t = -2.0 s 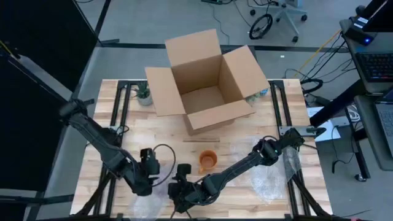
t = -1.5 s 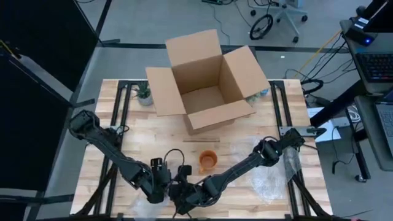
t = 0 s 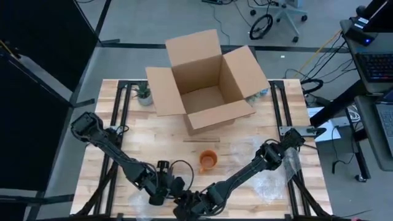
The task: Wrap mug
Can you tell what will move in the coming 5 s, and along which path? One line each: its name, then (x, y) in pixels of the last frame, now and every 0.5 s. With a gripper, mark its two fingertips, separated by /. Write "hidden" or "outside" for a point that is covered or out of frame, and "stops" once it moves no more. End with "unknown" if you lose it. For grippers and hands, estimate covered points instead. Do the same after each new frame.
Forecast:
right gripper: (168, 196)/(168, 201) (168, 197)/(167, 201) (167, 197)/(167, 201) (166, 198)/(166, 202) (164, 198)/(164, 203) (164, 199)/(164, 203) (164, 199)/(164, 203) (163, 199)/(163, 203) (163, 198)/(163, 202) (162, 197)/(162, 201) (161, 195)/(161, 200)

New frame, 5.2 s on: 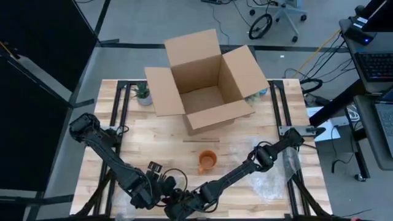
left gripper: (162, 190)/(160, 193) (161, 189)/(160, 192) (161, 189)/(159, 192) (161, 189)/(159, 192) (160, 188)/(158, 191) (158, 185)/(157, 188) (160, 185)/(158, 188) (161, 185)/(159, 189) (161, 185)/(160, 189) (159, 185)/(158, 188) (157, 183)/(156, 187)

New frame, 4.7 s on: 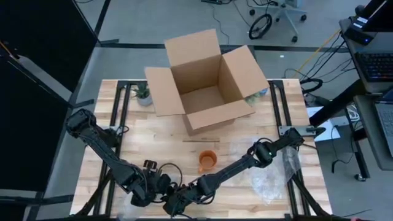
left gripper: (158, 184)/(157, 188) (157, 183)/(155, 187) (156, 182)/(155, 186) (156, 182)/(155, 186) (156, 179)/(155, 184) (153, 175)/(152, 183) (154, 173)/(154, 182) (157, 171)/(158, 180) (159, 174)/(158, 182) stops

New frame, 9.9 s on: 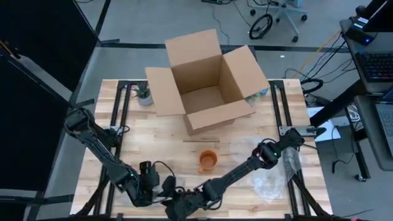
pink mug: (154, 188) (160, 188) (162, 188) (164, 187) (170, 184) (174, 179) (177, 175) (180, 173) (181, 163) (181, 117) (208, 70)
bubble wrap sheet: (152, 190) (158, 190) (161, 189) (163, 187) (169, 183) (172, 178) (175, 175) (178, 174) (180, 163) (183, 110) (205, 66)
left gripper: (158, 179)/(157, 185) (166, 182)/(165, 187) (169, 182)/(168, 186) (171, 180)/(170, 184) (176, 182)/(174, 185) (179, 176)/(177, 179) (181, 172)/(179, 175) (183, 171)/(181, 174) (181, 160)/(179, 164) (172, 108)/(171, 113) (203, 64)/(200, 68)
right gripper: (157, 195)/(160, 202) (173, 196)/(174, 202) (176, 206)/(177, 216) (181, 207)/(183, 219) (176, 182)/(181, 184) (183, 193)/(184, 201) (190, 201)/(188, 213) (197, 205)/(196, 216) (204, 209)/(204, 219) (208, 205)/(211, 214) (210, 178)/(207, 186)

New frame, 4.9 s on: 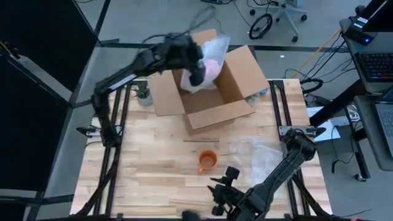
cardboard box: (205, 84) (204, 83) (202, 83) (201, 82) (201, 82) (201, 82) (201, 77) (201, 72) (201, 75) stops
pink mug: (209, 68) (203, 81) (197, 94) (194, 103) (194, 103) (194, 103) (193, 96) (192, 88) (191, 92) stops
bubble wrap sheet: (206, 65) (202, 77) (199, 90) (197, 95) (196, 95) (196, 96) (197, 89) (199, 83) (199, 87) stops
left gripper: (203, 63)/(200, 67) (203, 72)/(200, 76) (204, 80)/(200, 85) (201, 73)/(192, 80) (189, 78)/(183, 89) (180, 119)/(176, 131) (183, 130)/(181, 139) (185, 127)/(184, 135) (181, 139)/(180, 147) (180, 152)/(180, 161) (181, 162)/(183, 172)
right gripper: (209, 178)/(207, 186) (213, 175)/(209, 182) (216, 172)/(212, 178) (217, 171)/(213, 177) (217, 172)/(213, 178) (216, 178)/(212, 185) (215, 181)/(211, 188) (214, 180)/(210, 186) (214, 179)/(210, 186) (214, 172)/(210, 183) (213, 161)/(210, 177)

